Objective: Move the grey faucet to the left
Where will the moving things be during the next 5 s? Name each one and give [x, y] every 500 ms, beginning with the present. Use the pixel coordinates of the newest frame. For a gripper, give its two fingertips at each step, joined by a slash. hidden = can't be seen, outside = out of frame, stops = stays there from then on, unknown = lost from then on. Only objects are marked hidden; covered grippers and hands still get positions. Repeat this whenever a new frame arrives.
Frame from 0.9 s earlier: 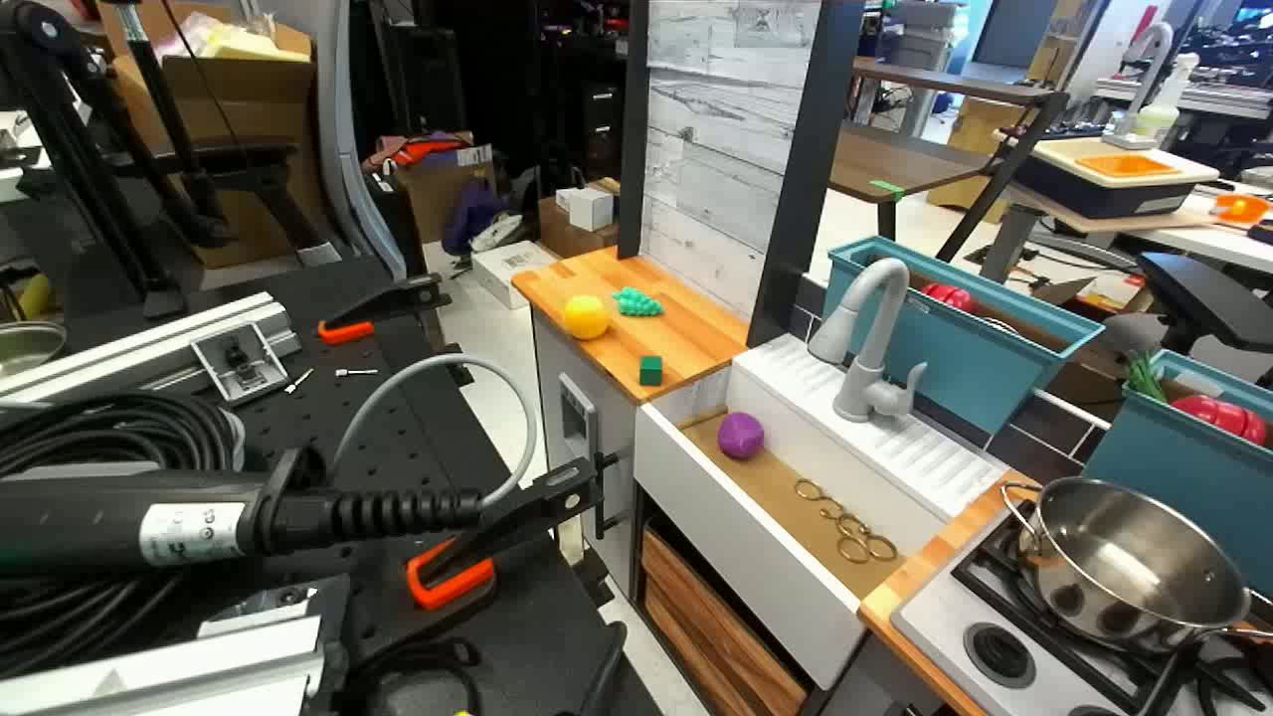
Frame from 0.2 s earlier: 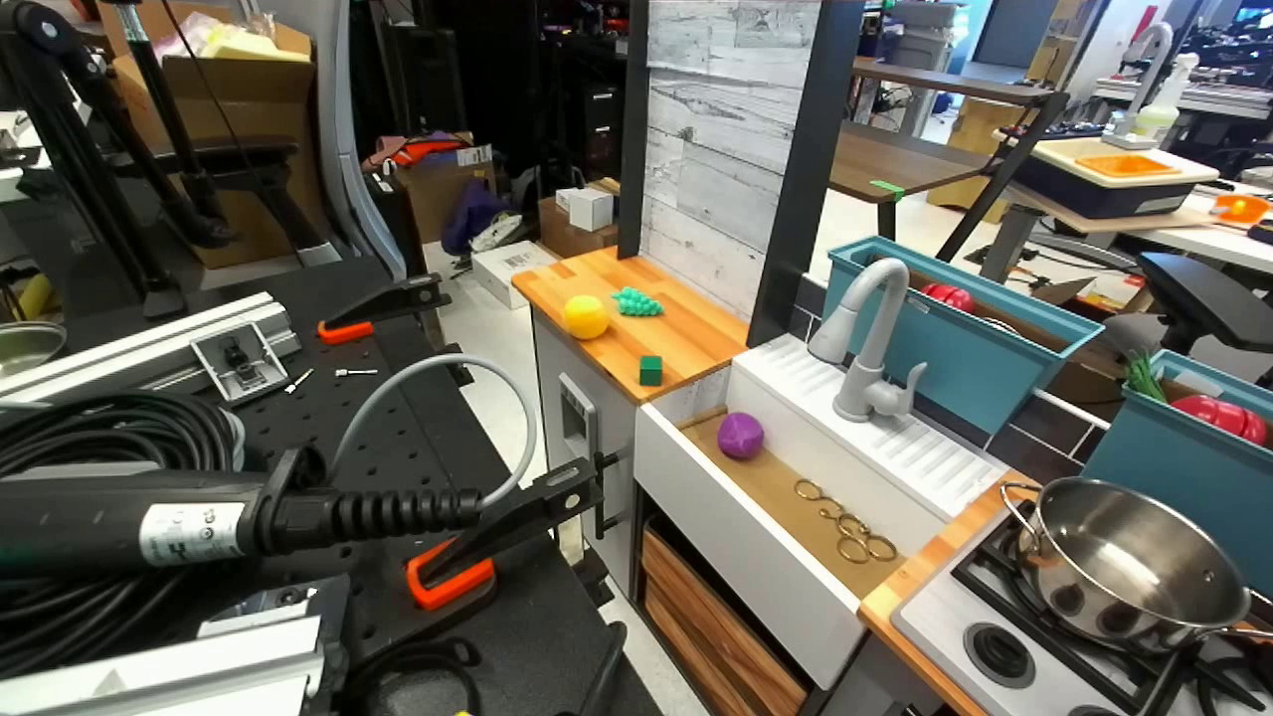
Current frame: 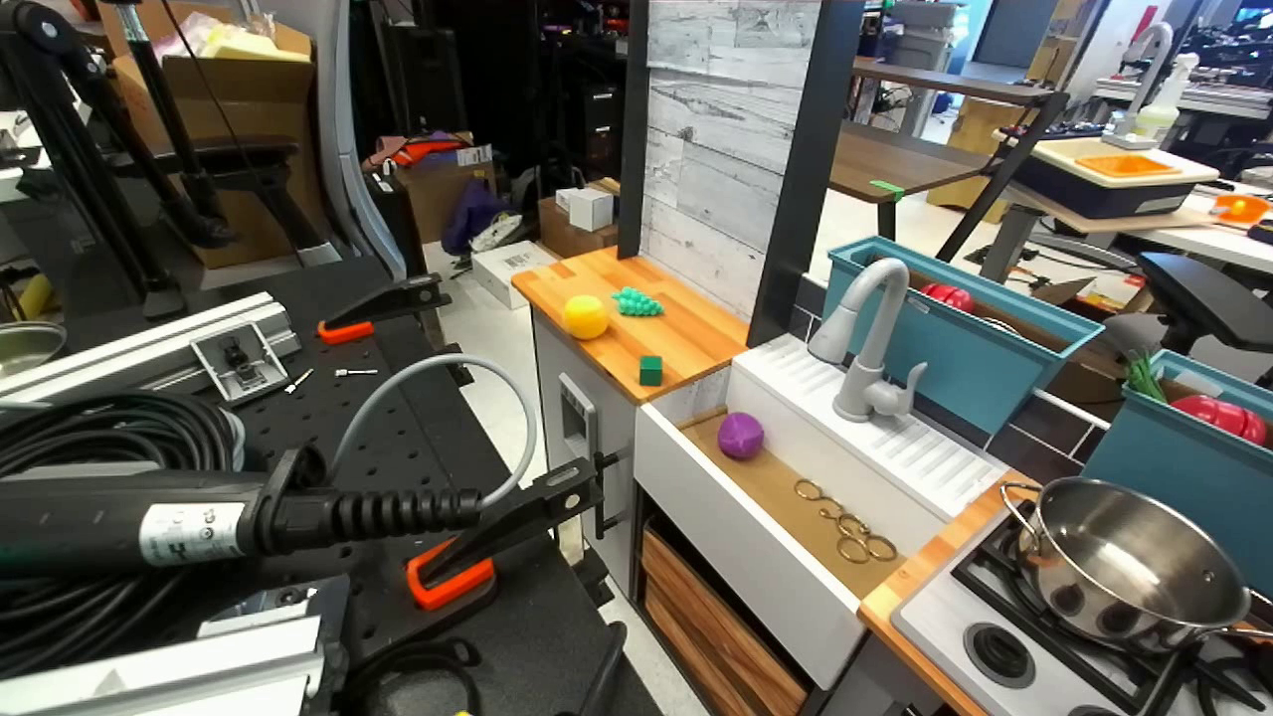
gripper: outside outside [522, 39]/[487, 7] [716, 189]/[679, 162] [764, 253]/[735, 227] [805, 330]/[783, 301] [826, 360]/[805, 333] [855, 348]/[832, 327] [838, 338]/[828, 329] [837, 337]/[822, 328] [825, 330]/[806, 319]

